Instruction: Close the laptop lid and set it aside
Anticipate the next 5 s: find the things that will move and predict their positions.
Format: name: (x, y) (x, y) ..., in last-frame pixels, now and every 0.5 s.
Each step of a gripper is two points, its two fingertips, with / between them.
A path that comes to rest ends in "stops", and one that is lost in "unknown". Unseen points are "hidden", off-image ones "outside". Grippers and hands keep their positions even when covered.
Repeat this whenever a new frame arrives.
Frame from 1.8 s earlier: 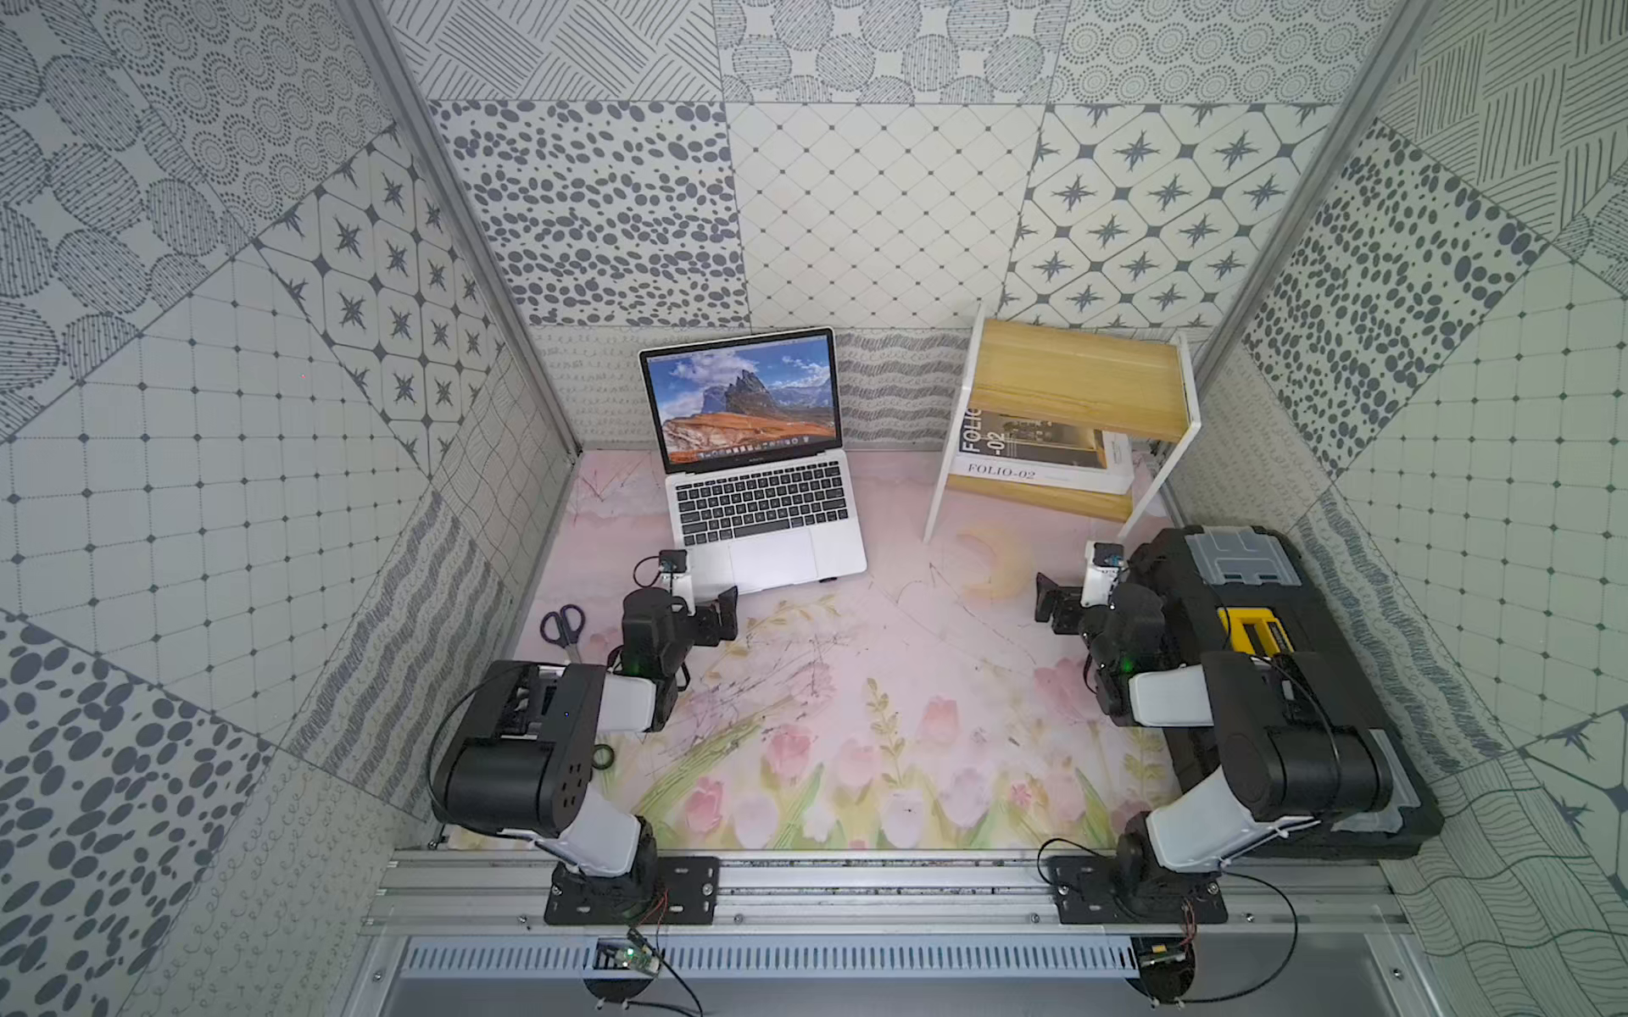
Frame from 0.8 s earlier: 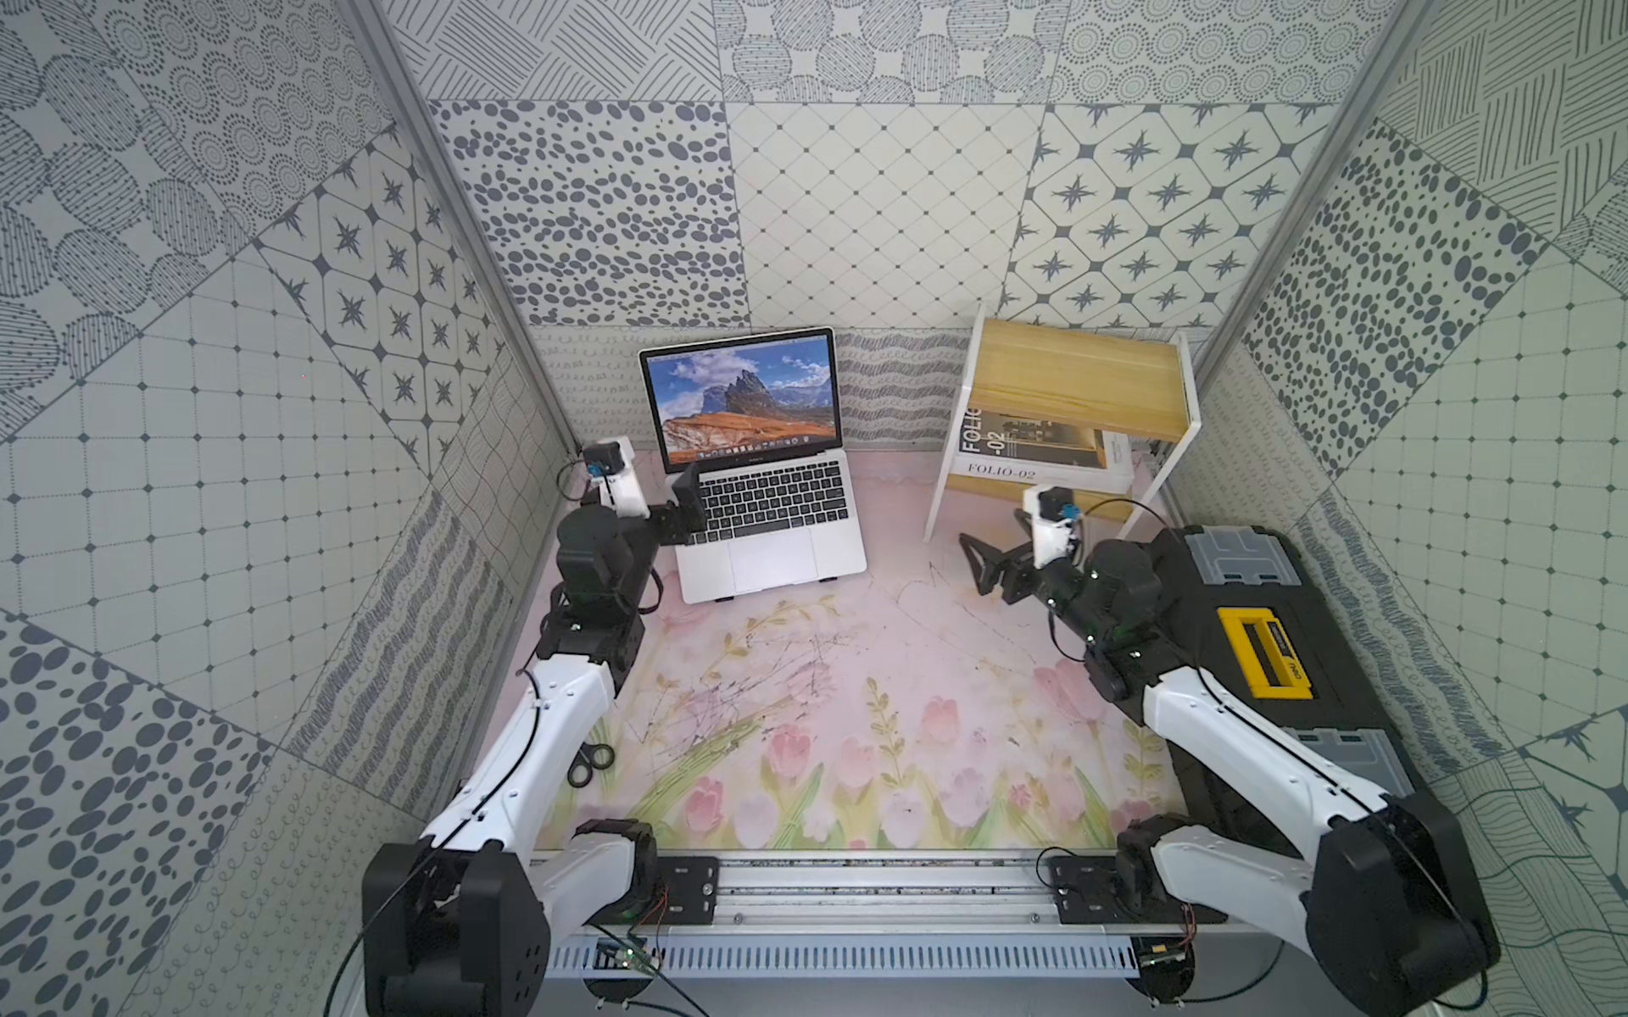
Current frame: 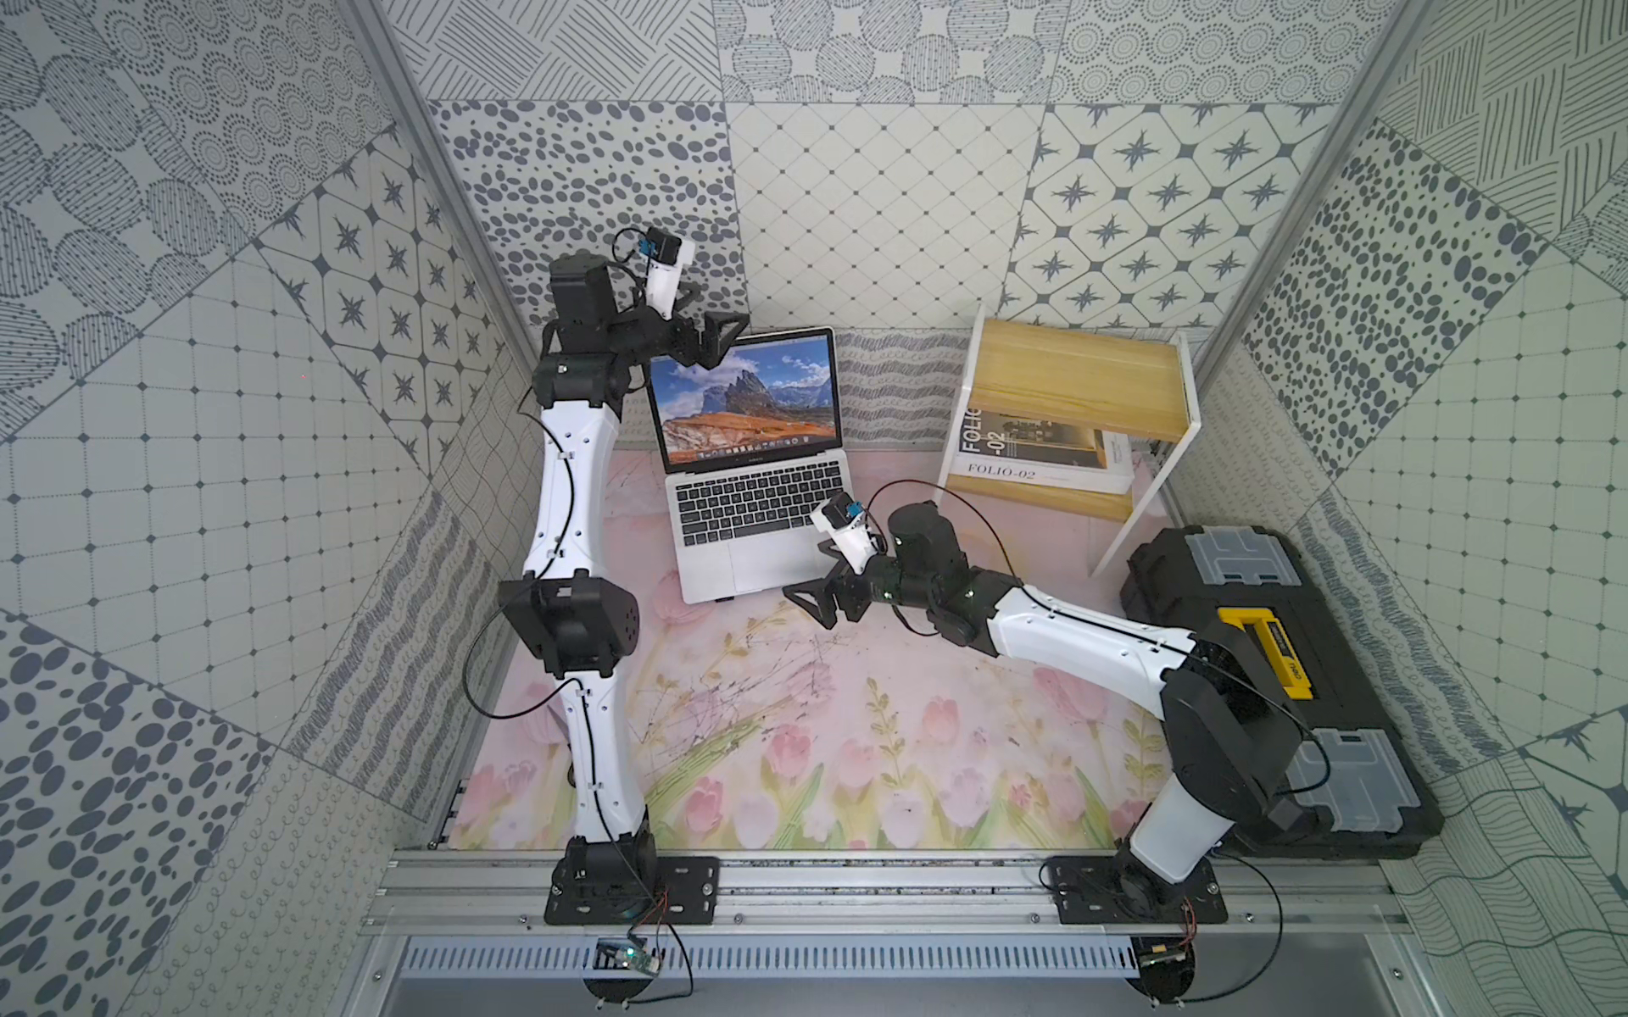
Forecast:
robot's left gripper: (702, 289)/(747, 317) (713, 320)/(753, 354) (727, 333)/(763, 375) (740, 346)/(766, 382) (729, 320)/(765, 369) (706, 332)/(743, 377) (709, 337)/(739, 378) (727, 345)/(750, 381) (707, 329)/(741, 371) (605, 326)/(649, 341) (606, 355)/(633, 356)
robot's right gripper: (784, 593)/(819, 551) (765, 634)/(793, 590) (757, 649)/(782, 606) (759, 654)/(784, 611) (758, 655)/(782, 610) (753, 670)/(772, 620) (755, 675)/(773, 625) (761, 679)/(779, 627) stops

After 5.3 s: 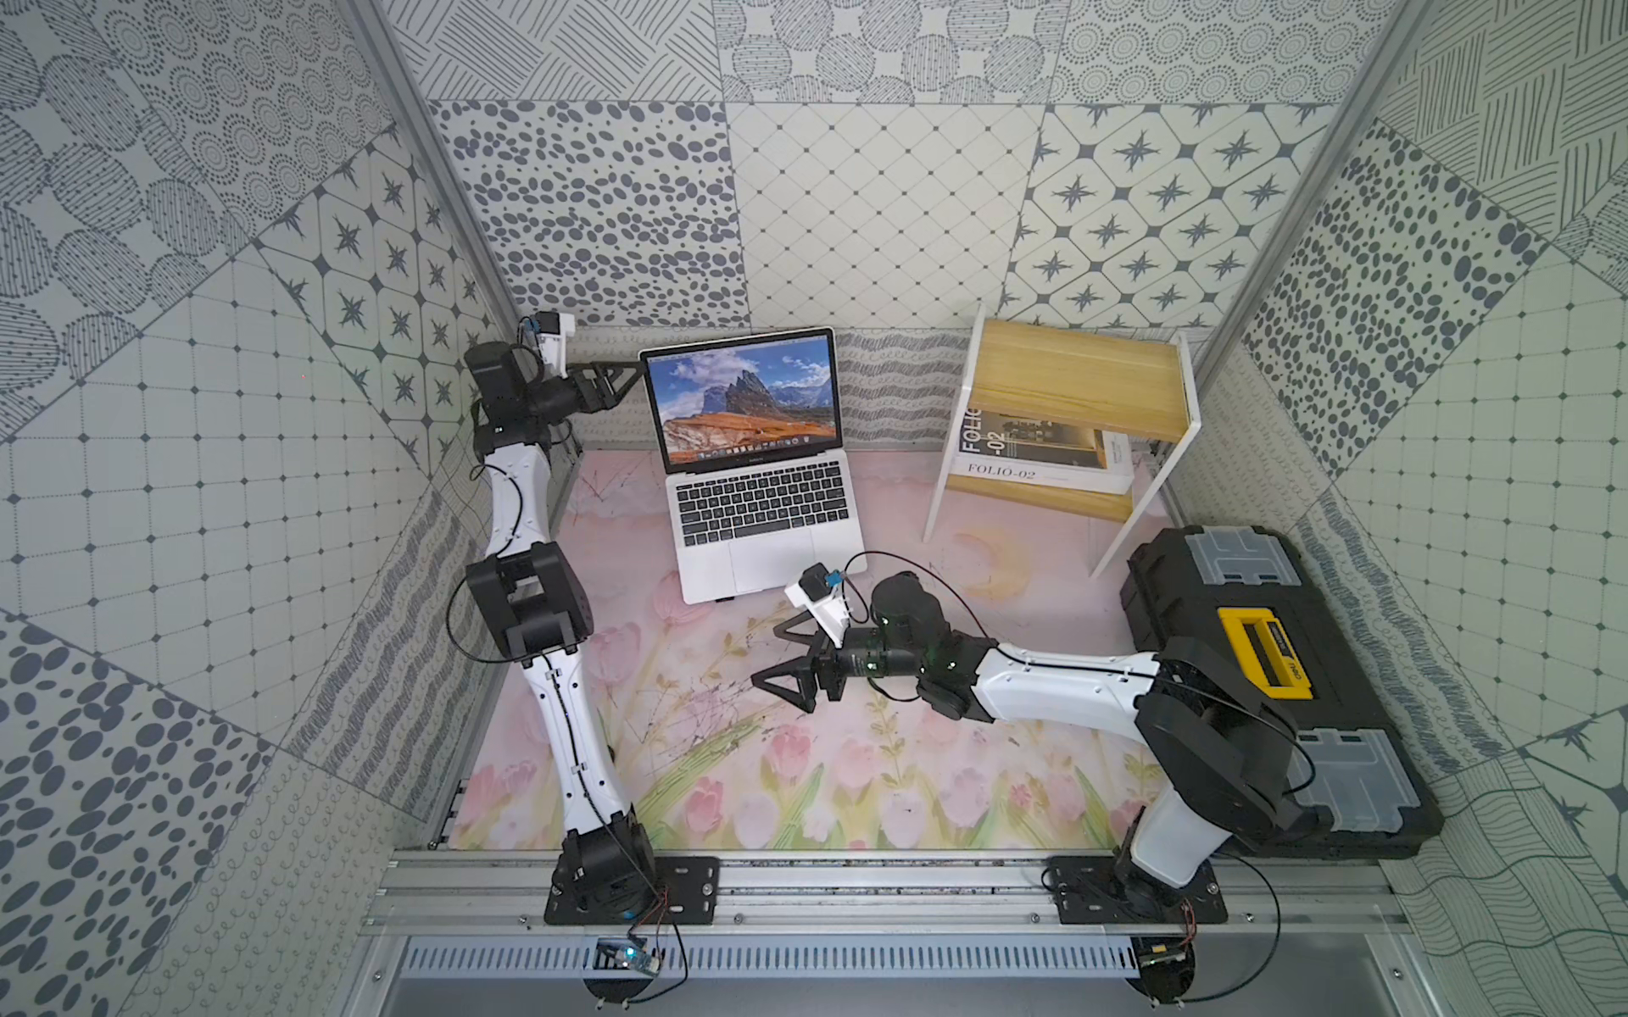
silver laptop: (756, 465) (756, 465) (756, 466) (756, 468) (756, 468) (756, 473) (758, 482) (760, 491) stops
robot's left gripper: (624, 367)/(645, 366) (662, 367)/(673, 369) (673, 362)/(680, 366) (679, 370)/(686, 376) (682, 379)/(689, 390) (681, 395)/(693, 412) (684, 421)/(700, 441) (679, 431)/(709, 462) (662, 456)/(704, 480) (605, 445)/(658, 459) (610, 270)/(656, 274)
robot's right gripper: (753, 680)/(774, 635) (752, 611)/(782, 597) (771, 572)/(787, 569) (769, 564)/(781, 562) (764, 552)/(776, 550) stops

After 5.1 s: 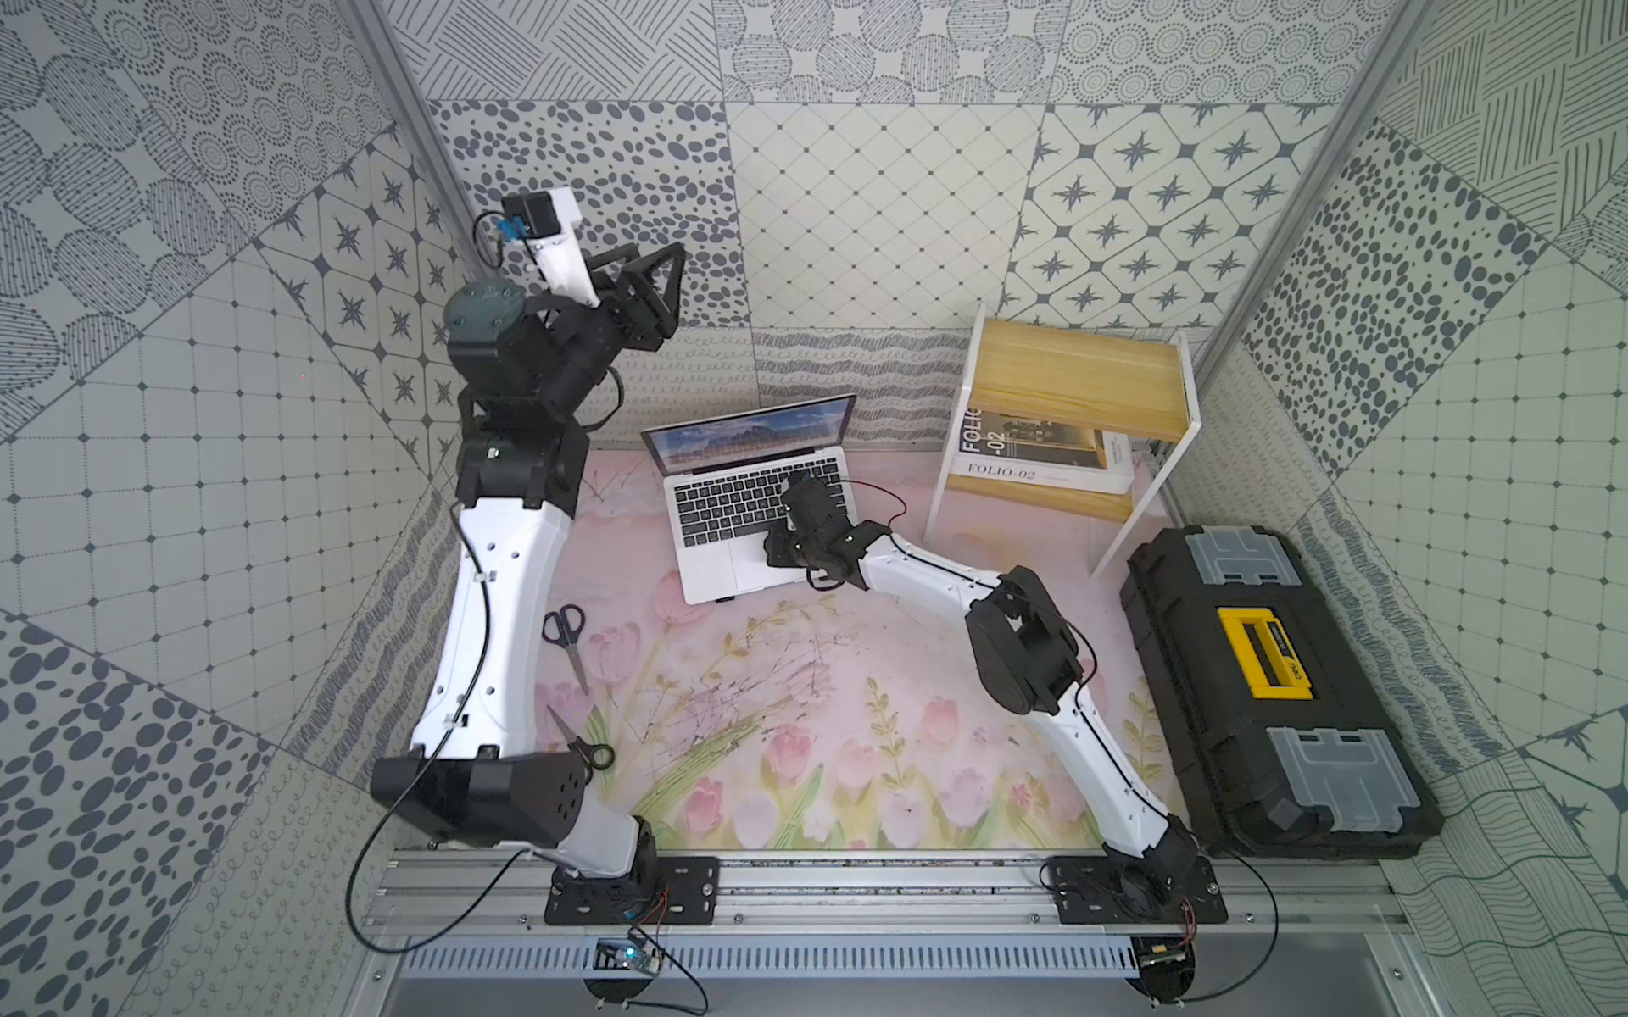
robot's left gripper: (635, 248)/(678, 248) (729, 313)/(754, 310) (748, 382)/(749, 382) (757, 428)/(758, 428) (757, 451)/(757, 451) (757, 448)/(757, 448) (755, 453)/(756, 453) (753, 462)/(754, 462) (738, 493)/(758, 490) (735, 508)/(758, 505) (738, 517)/(760, 514)
robot's right gripper: (769, 542)/(781, 542) (769, 542)/(782, 543) (767, 547)/(780, 547) (767, 550)/(782, 550) (793, 584)/(822, 576) (839, 473)/(843, 473) (810, 436)/(811, 436) (808, 456)/(810, 456) (807, 481)/(808, 481) (803, 495)/(810, 493) (802, 489)/(830, 482)

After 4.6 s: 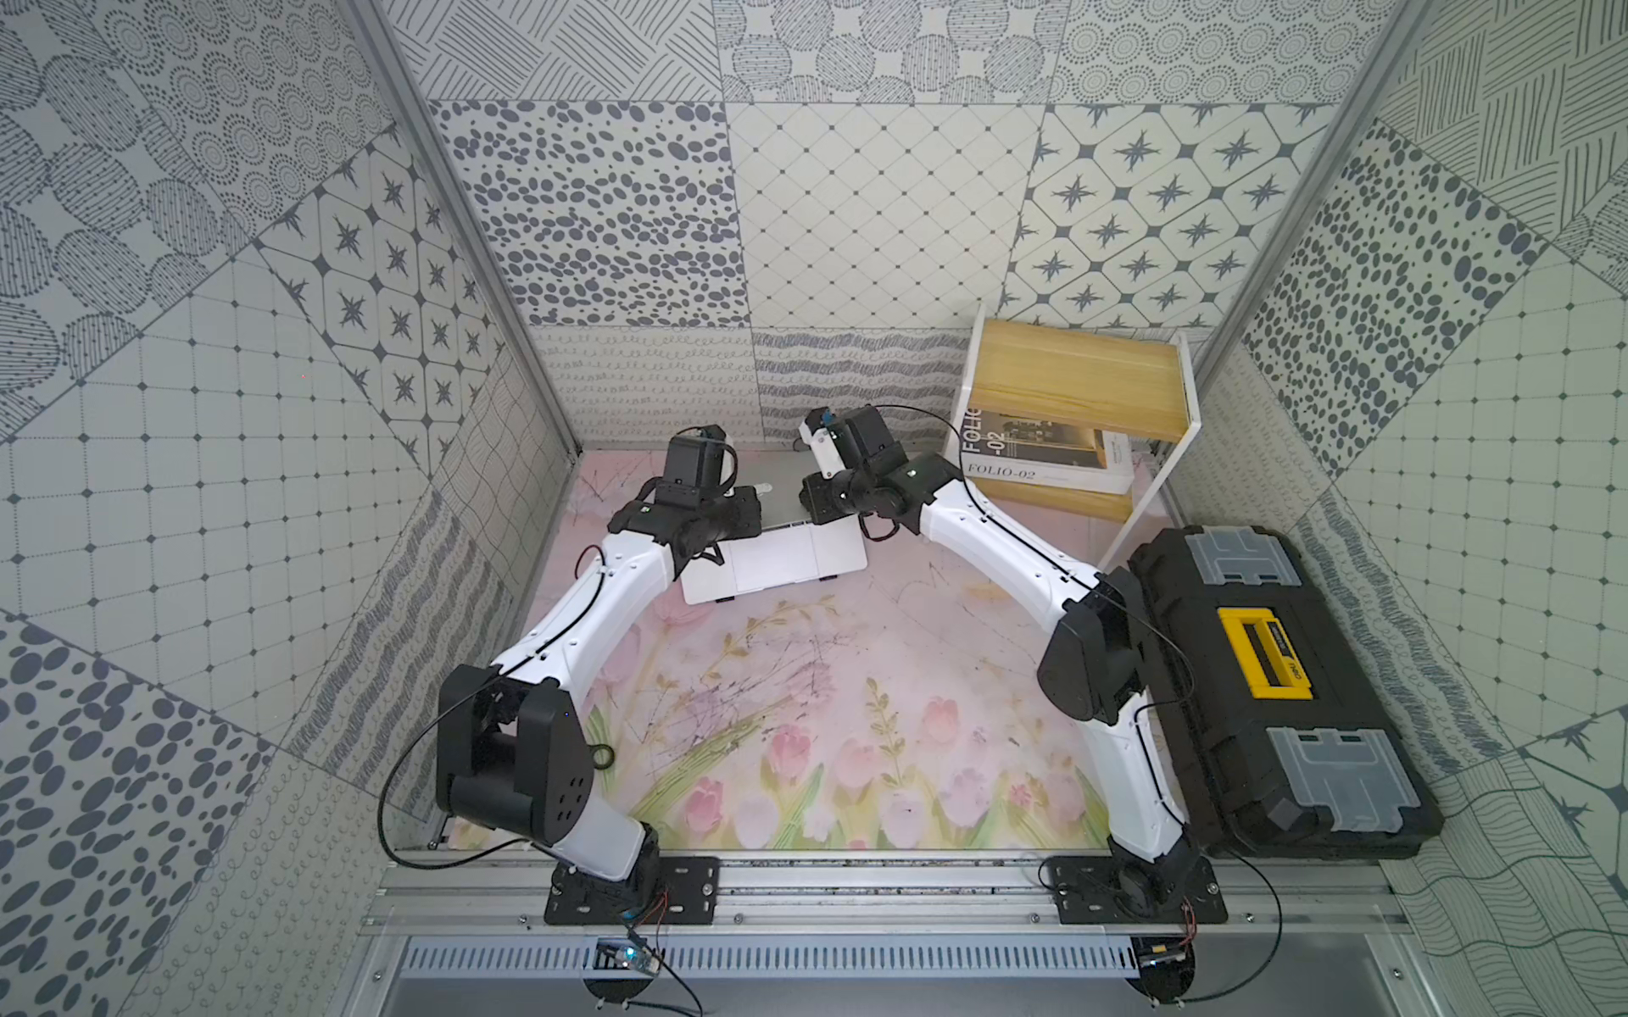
robot's left gripper: (735, 510)/(758, 507) (738, 518)/(760, 515) (738, 522)/(761, 519) (730, 525)/(757, 521) (718, 545)/(751, 540) (708, 560)/(743, 552) (696, 564)/(730, 555) (685, 575)/(719, 565) (661, 572)/(694, 558) (682, 572)/(710, 558) (696, 569)/(714, 559)
robot's right gripper: (800, 498)/(811, 495) (806, 490)/(834, 482) (811, 506)/(840, 498) (808, 509)/(838, 500) (805, 517)/(837, 508) (813, 528)/(848, 518) (820, 529)/(860, 518) (828, 533)/(869, 524) (827, 523)/(865, 518) (820, 530)/(855, 527) (826, 521)/(852, 521)

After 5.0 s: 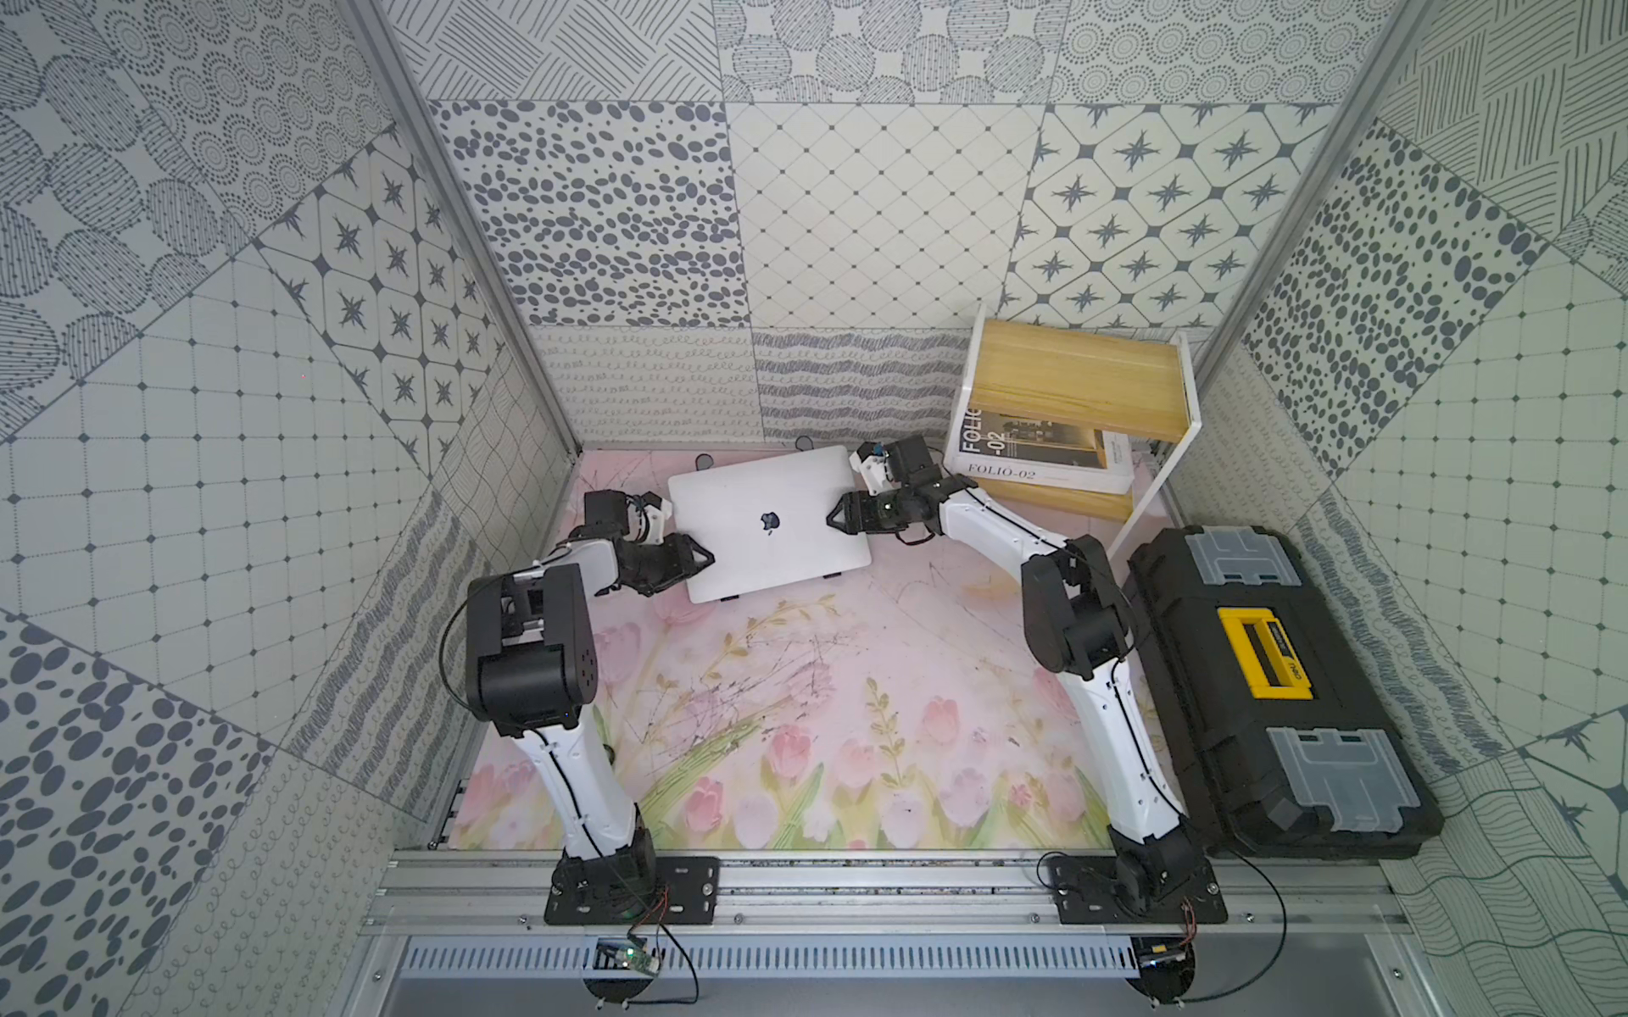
silver laptop: (771, 521) (769, 521) (767, 523) (755, 526) (753, 534) (755, 551) (772, 520) (796, 484) (823, 478) (836, 475) (843, 487)
robot's left gripper: (696, 569)/(714, 559) (692, 567)/(709, 558) (687, 570)/(703, 560) (679, 575)/(696, 564) (668, 578)/(686, 564) (636, 574)/(651, 549) (628, 533)/(628, 500) (649, 515)/(641, 483) (703, 496)/(694, 469) (732, 502)/(726, 476) (756, 500)/(755, 493)
robot's right gripper: (826, 521)/(852, 521) (831, 525)/(852, 526) (831, 523)/(849, 526) (793, 525)/(805, 528) (799, 538)/(805, 540) (799, 541)/(805, 544) (823, 523)/(826, 527) (875, 480)/(876, 484) (906, 480)/(906, 486) (914, 479)/(914, 484) (923, 487)/(924, 498)

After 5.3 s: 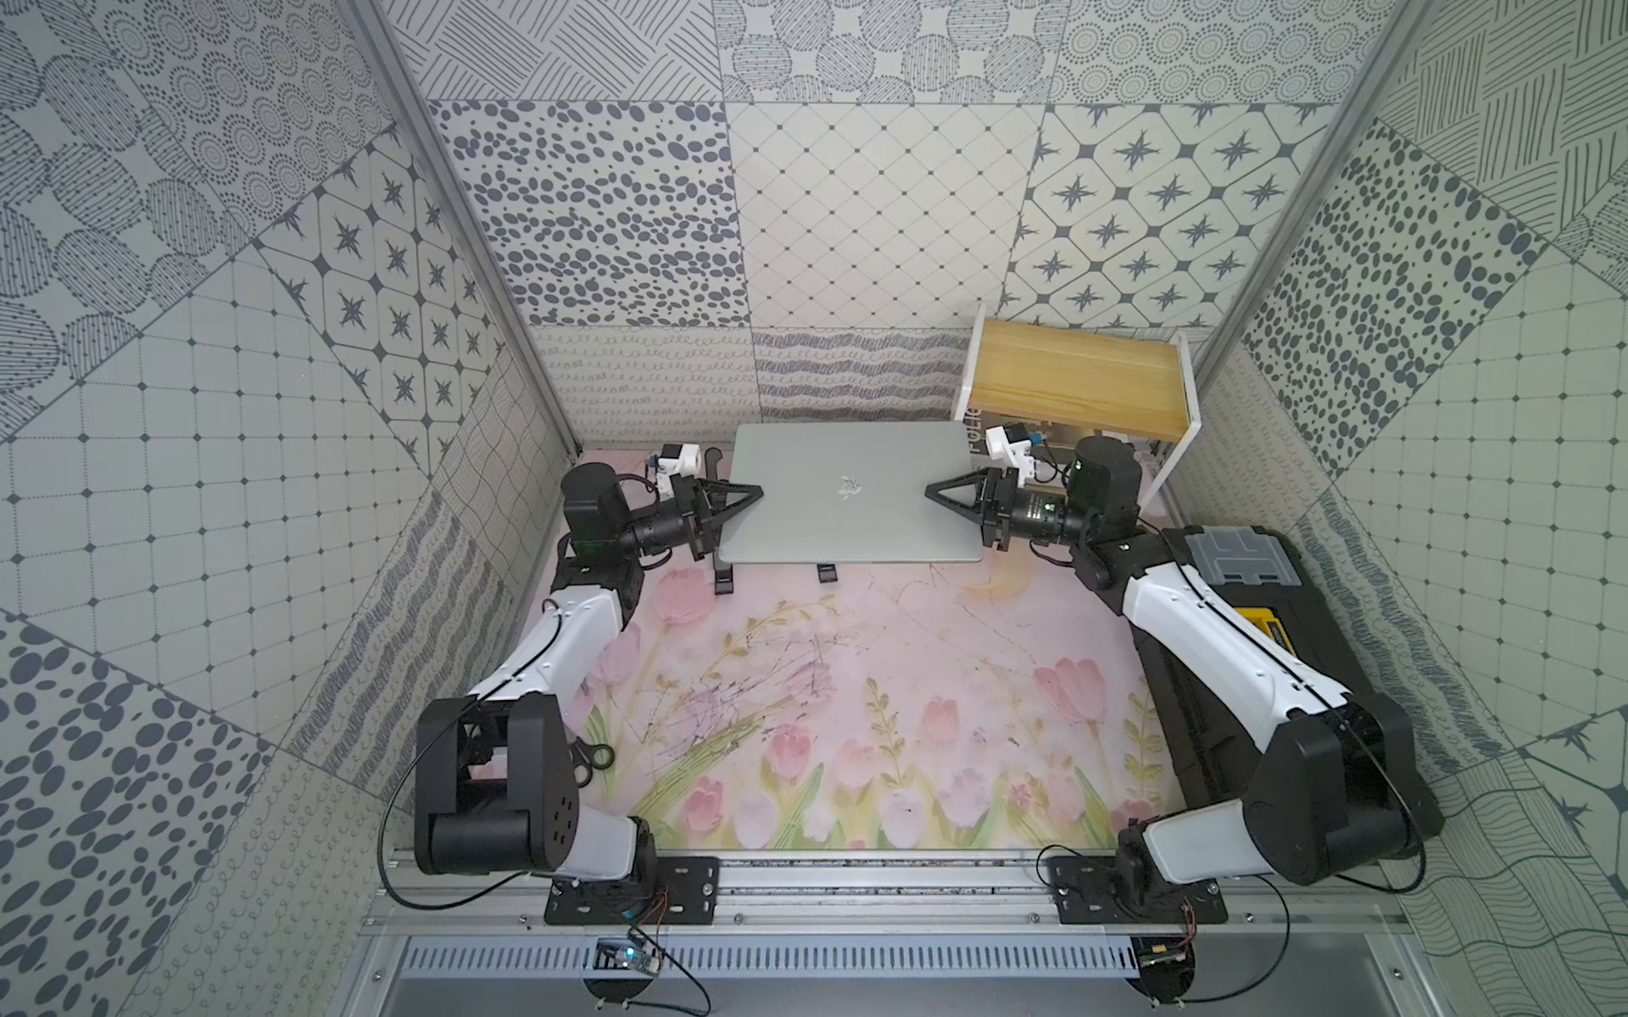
silver laptop: (850, 493) (870, 481) (931, 430) (1074, 346) (1104, 351) (1112, 343) (1091, 343) (1081, 352) stops
robot's left gripper: (760, 499)/(760, 492) (778, 484)/(777, 477) (832, 433)/(834, 424) (964, 339)/(968, 326) (984, 353)/(993, 337) (954, 360)/(966, 343) (930, 369)/(942, 350) (931, 358)/(943, 340) (930, 373)/(942, 355) (923, 392)/(933, 374) (920, 400)/(929, 382)
robot's right gripper: (929, 489)/(932, 504) (964, 487)/(966, 497) (1040, 435)/(1039, 443) (1186, 361)/(1182, 370) (1220, 352)/(1215, 361) (1227, 347)/(1221, 355) (1196, 348)/(1191, 357) (1182, 356)/(1178, 366) (1181, 343)/(1175, 357) stops

